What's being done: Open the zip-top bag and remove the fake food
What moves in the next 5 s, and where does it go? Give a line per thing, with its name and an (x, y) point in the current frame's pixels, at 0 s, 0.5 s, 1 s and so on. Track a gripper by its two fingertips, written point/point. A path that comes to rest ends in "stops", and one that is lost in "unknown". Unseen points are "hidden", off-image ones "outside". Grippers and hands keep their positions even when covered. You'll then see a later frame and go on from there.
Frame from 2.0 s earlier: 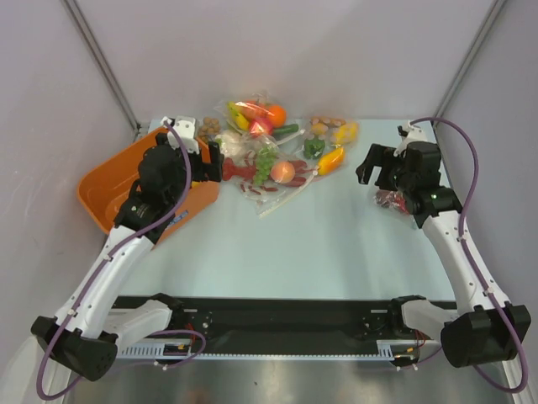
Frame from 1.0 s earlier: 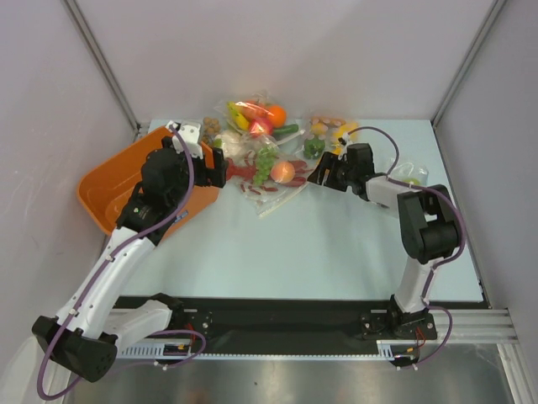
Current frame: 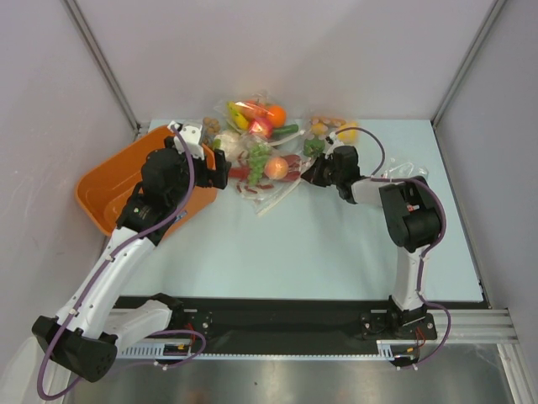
clear zip-top bag with white dots: (266, 173) (268, 175) (268, 175) (268, 175) (267, 175) (265, 172) (274, 168) (292, 174) (299, 196) (295, 214) (289, 231)
red toy lobster: (261, 172) (263, 173) (263, 173) (263, 173) (262, 172) (259, 169) (272, 166) (295, 170) (303, 185) (298, 208) (294, 225)
toy peach: (276, 168) (278, 171) (278, 171) (278, 171) (277, 170) (271, 165) (280, 158) (293, 163) (295, 180) (290, 204) (286, 222)
green toy grapes: (257, 162) (260, 164) (260, 164) (260, 164) (258, 164) (253, 160) (264, 157) (283, 168) (287, 186) (280, 208) (272, 228)
robot's left gripper: (199, 154)/(230, 163) (204, 154)/(234, 164) (204, 155)/(235, 164) (205, 155)/(235, 165) (206, 155)/(235, 165) (207, 156)/(237, 166) (209, 156)/(238, 167) (217, 158)/(245, 171) (243, 161)/(267, 183) (269, 169)/(282, 200) (287, 186)/(288, 219)
robot's right gripper: (302, 176)/(302, 176) (305, 146)/(305, 146) (297, 166)/(314, 166) (297, 176)/(313, 179) (293, 177)/(301, 178) (296, 171)/(296, 171) (307, 157)/(307, 157) (316, 155)/(316, 155) (316, 166)/(316, 166) (306, 197)/(306, 197) (301, 215)/(301, 215)

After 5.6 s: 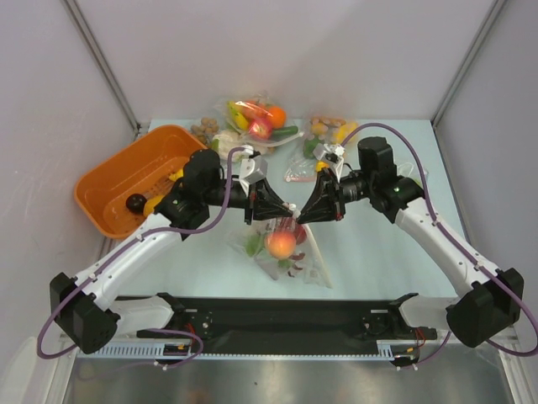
clear zip-top bag with white dots: (283, 251) (283, 249) (284, 249) (284, 248) (284, 248) (285, 247) (290, 242) (294, 235) (294, 226) (284, 217) (272, 209)
red toy lobster: (288, 246) (288, 244) (288, 245) (288, 245) (288, 244) (289, 243) (291, 240) (294, 234) (296, 226) (286, 217) (276, 209)
toy peach: (281, 243) (281, 243) (281, 244) (282, 244) (282, 243) (282, 242) (286, 240) (286, 231) (282, 220) (268, 210) (254, 200)
green toy grapes: (264, 250) (264, 249) (264, 250) (265, 250) (265, 250) (266, 250) (272, 252) (280, 248) (288, 242) (279, 236) (268, 229)
robot's left gripper: (293, 213)/(293, 213) (292, 218)/(292, 218) (293, 217)/(293, 217) (292, 216)/(292, 216) (292, 215)/(292, 215) (292, 214)/(292, 214) (289, 210)/(289, 210) (283, 199)/(283, 199) (272, 185)/(272, 185) (255, 175)/(255, 175) (240, 168)/(240, 168)
robot's right gripper: (297, 219)/(297, 219) (301, 212)/(303, 202) (286, 215)/(288, 205) (289, 213)/(291, 205) (291, 210)/(291, 209) (291, 210)/(291, 208) (296, 210)/(297, 209) (303, 207)/(303, 206) (306, 205)/(307, 203) (309, 205)/(309, 203) (311, 203)/(312, 202)

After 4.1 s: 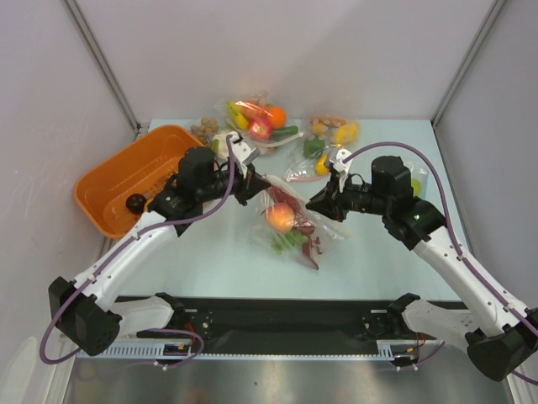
clear zip-top bag with white dots: (293, 224) (281, 215) (271, 208) (281, 218) (291, 227) (293, 230) (292, 231) (292, 231) (297, 220) (300, 211) (299, 212)
red toy lobster: (295, 224) (284, 215) (275, 208) (285, 218) (293, 228) (293, 230) (293, 231) (292, 231) (297, 221) (302, 211) (299, 212)
toy peach: (280, 217) (266, 208) (254, 200) (271, 211) (282, 223) (282, 228) (282, 230) (284, 230) (285, 221) (286, 210) (284, 210)
green toy grapes: (288, 241) (277, 234) (268, 230) (281, 242) (286, 251) (284, 253) (283, 255) (283, 257) (294, 243) (304, 227) (303, 229)
robot's left gripper: (269, 182)/(269, 182) (252, 173)/(252, 173) (239, 168)/(239, 168) (259, 183)/(259, 183) (269, 193)/(269, 193) (270, 196)/(270, 196) (270, 196)/(270, 196) (270, 195)/(271, 197) (263, 176)/(275, 195) (271, 181)/(286, 191) (247, 169)/(269, 178)
robot's right gripper: (306, 204)/(307, 202) (309, 205)/(310, 203) (311, 203)/(312, 202) (307, 205)/(311, 196) (304, 192)/(310, 183) (305, 188)/(310, 179) (296, 202)/(299, 194) (299, 200)/(299, 200) (314, 183)/(314, 183) (307, 181)/(307, 181) (304, 183)/(304, 183)

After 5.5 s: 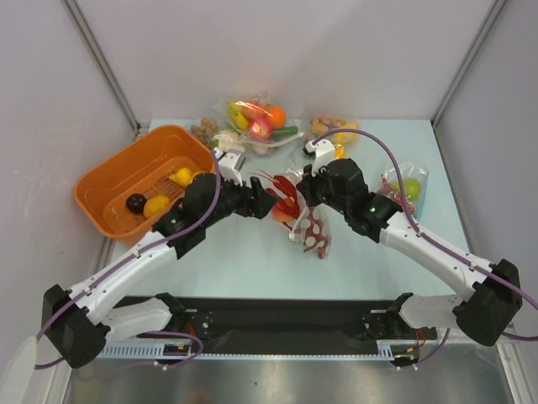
clear zip-top bag with white dots: (302, 214) (304, 216) (308, 220) (310, 221) (315, 221) (316, 217) (312, 216) (305, 215) (300, 212) (296, 213) (295, 216)
red toy lobster: (301, 213) (303, 215) (308, 220) (309, 220) (313, 220) (312, 214) (306, 210) (297, 206) (291, 201) (291, 190) (291, 188)
toy peach: (283, 211) (287, 214) (290, 215) (292, 217) (299, 221) (307, 226) (304, 229) (296, 226) (292, 221) (289, 214) (289, 216)
green toy grapes: (304, 230) (306, 231) (309, 234) (311, 236) (317, 237) (321, 237) (317, 239) (309, 238) (305, 236) (296, 237) (293, 239)
robot's left gripper: (257, 192)/(277, 198) (264, 200)/(284, 204) (270, 199)/(290, 201) (278, 195)/(292, 196) (285, 201)/(296, 202) (299, 195)/(300, 195) (292, 198)/(293, 198) (283, 192)/(284, 192) (279, 187)/(281, 187) (276, 172)/(278, 173) (282, 172)/(283, 172)
robot's right gripper: (298, 185)/(298, 185) (296, 188)/(296, 188) (296, 193)/(296, 193) (299, 194)/(299, 194) (303, 195)/(303, 195) (309, 194)/(309, 194) (320, 189)/(320, 189) (322, 190)/(322, 190) (317, 194)/(317, 194) (313, 197)/(313, 197) (309, 198)/(309, 198)

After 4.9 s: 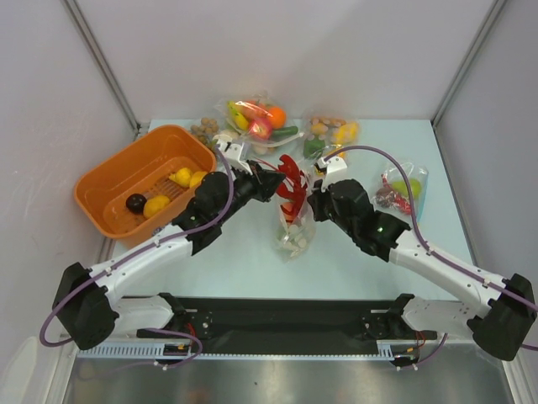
clear zip-top bag with white dots: (296, 215) (294, 218) (290, 219) (283, 219) (282, 219) (282, 220) (282, 223) (282, 223) (283, 223) (283, 222) (286, 219)
red toy lobster: (292, 189) (289, 188) (283, 188) (276, 189) (278, 193) (279, 185) (281, 176) (285, 173) (288, 172) (290, 172) (286, 176)
toy peach: (290, 215) (285, 219) (280, 222) (268, 226) (265, 232) (268, 235) (271, 233) (274, 233) (278, 233) (282, 232) (284, 234)
green toy grapes: (293, 239) (290, 240) (287, 241) (277, 241) (277, 244) (277, 246) (274, 246) (272, 243) (271, 239) (270, 236) (272, 234)
robot's left gripper: (281, 173)/(283, 173) (278, 172)/(280, 172) (268, 172)/(269, 173) (262, 171)/(264, 172) (267, 178)/(268, 179) (266, 168)/(268, 169) (265, 157)/(267, 158) (271, 152)/(273, 153) (275, 157)/(277, 158) (274, 156)/(276, 157) (269, 158)/(270, 159)
robot's right gripper: (309, 198)/(309, 198) (310, 199)/(310, 199) (310, 200)/(310, 200) (312, 198)/(312, 198) (313, 184)/(313, 184) (308, 190)/(308, 190) (305, 197)/(305, 197) (304, 196)/(304, 196) (306, 196)/(306, 196) (310, 194)/(310, 194) (325, 176)/(337, 175)

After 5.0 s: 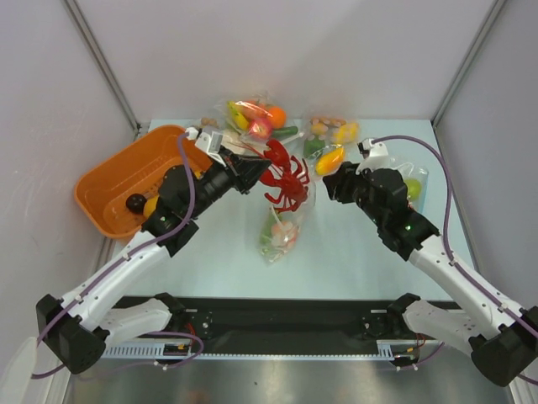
clear zip-top bag with white dots: (286, 219) (272, 215) (267, 215) (268, 216) (271, 214) (284, 206) (284, 209) (284, 213) stops
red toy lobster: (286, 176) (260, 171) (255, 172) (257, 174) (260, 175) (264, 170) (262, 171) (255, 166) (252, 157) (251, 152) (251, 151)
toy peach: (284, 234) (278, 232) (272, 232) (272, 232) (276, 229) (290, 222) (292, 225) stops
green toy grapes: (272, 234) (267, 233) (261, 234) (260, 234) (264, 233) (281, 231) (280, 232) (280, 231) (278, 230) stops
robot's left gripper: (267, 158)/(269, 159) (240, 154)/(242, 154) (236, 154)/(238, 154) (241, 157)/(242, 157) (241, 157)/(243, 158) (247, 150)/(248, 151) (242, 155)/(243, 156) (232, 147)/(233, 148) (216, 137)/(217, 138) (225, 136)/(226, 137) (205, 128)/(207, 129)
robot's right gripper: (325, 177)/(337, 176) (307, 205)/(319, 203) (284, 221)/(298, 212) (272, 222)/(279, 215) (282, 214)/(282, 214) (294, 211)/(294, 211) (298, 212)/(298, 212) (301, 214)/(301, 214) stops

